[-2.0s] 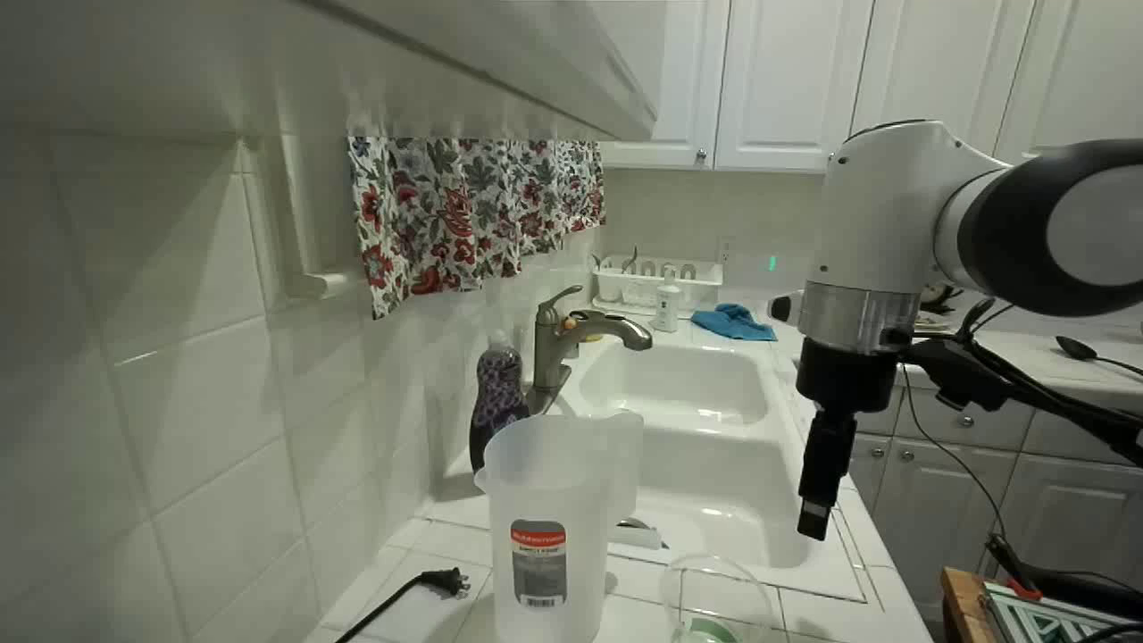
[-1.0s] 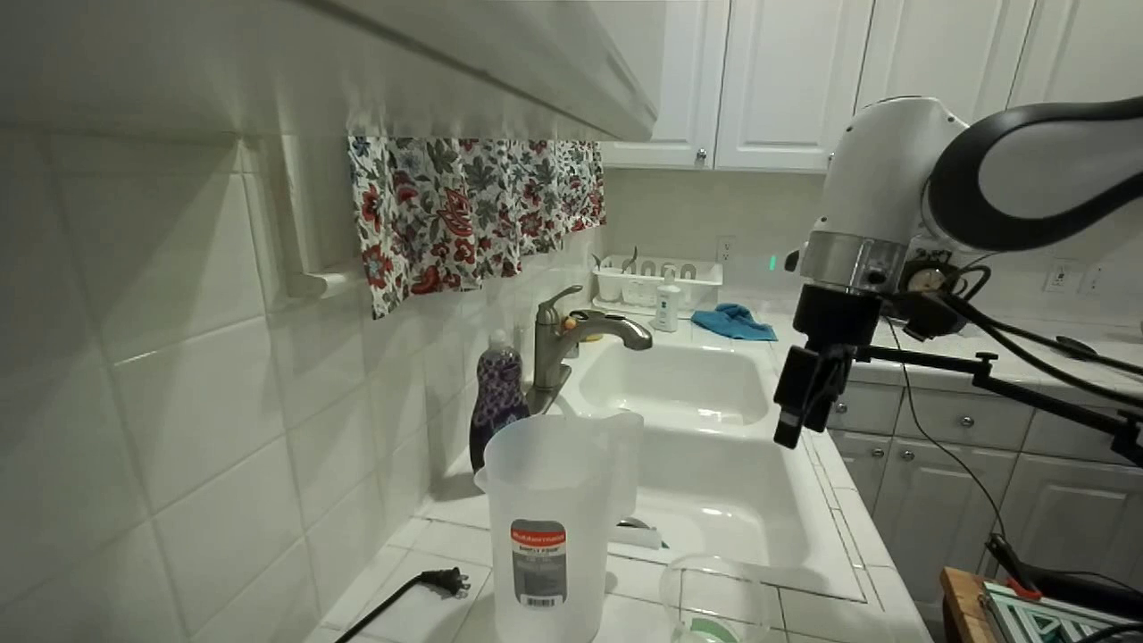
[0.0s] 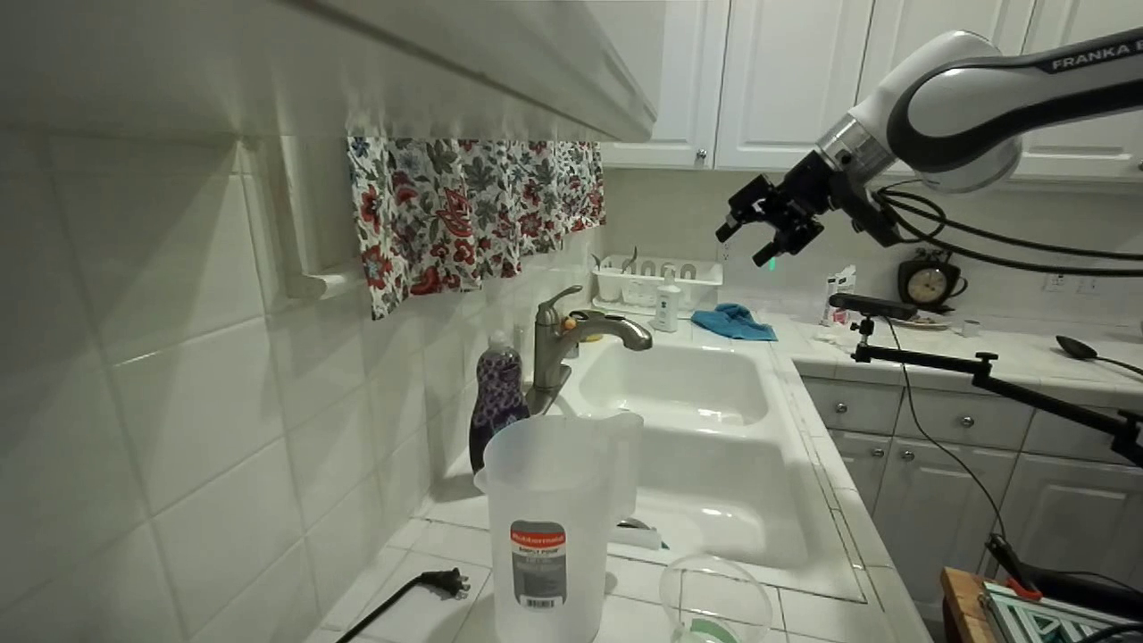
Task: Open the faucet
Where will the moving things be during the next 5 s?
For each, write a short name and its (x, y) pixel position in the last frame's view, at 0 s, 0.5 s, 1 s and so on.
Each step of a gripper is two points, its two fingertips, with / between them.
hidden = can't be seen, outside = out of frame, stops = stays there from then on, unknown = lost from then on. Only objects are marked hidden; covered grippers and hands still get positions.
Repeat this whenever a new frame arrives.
gripper: (754, 263)/(720, 241) (739, 254)/(703, 232) (730, 256)/(694, 230) (694, 250)/(664, 218) (646, 233)/(621, 193) (626, 257)/(602, 219) (626, 259)/(602, 221) (616, 263)/(591, 224) (609, 281)/(584, 243) (600, 285)/(576, 247) (593, 293)/(569, 255)

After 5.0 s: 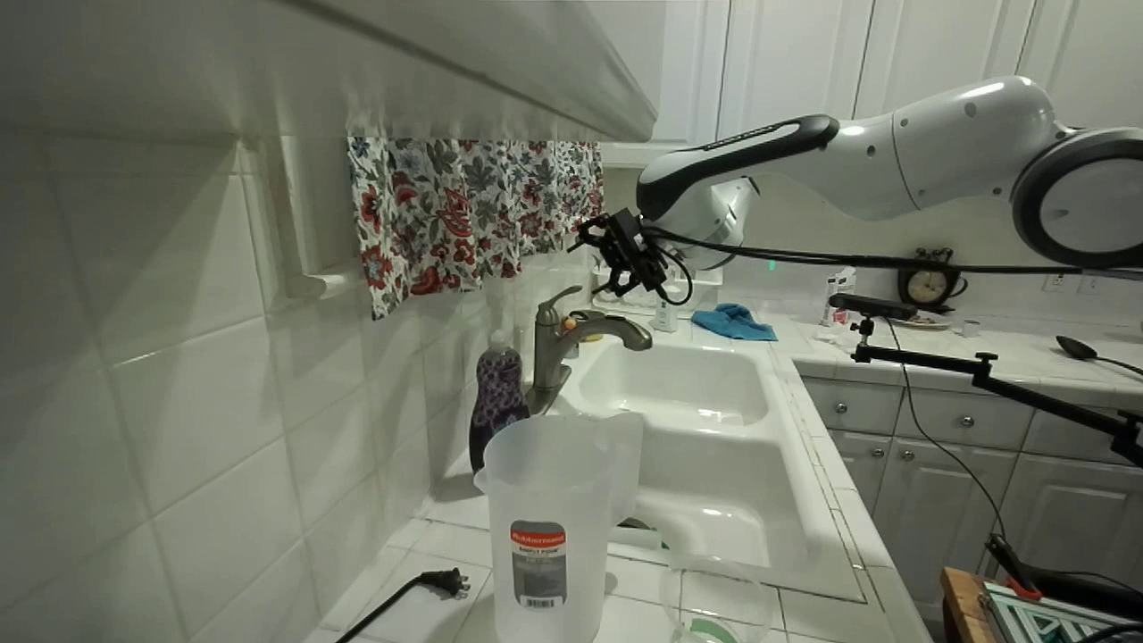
gripper: (593, 293)/(569, 255) (589, 297)/(568, 264) (583, 295)/(571, 276) (578, 297)/(566, 277) (575, 295)/(567, 281) (573, 289)/(565, 275) (570, 267)/(563, 253) (571, 263)/(563, 247) (582, 253)/(559, 216) (597, 243)/(568, 199) (661, 254)/(624, 218)

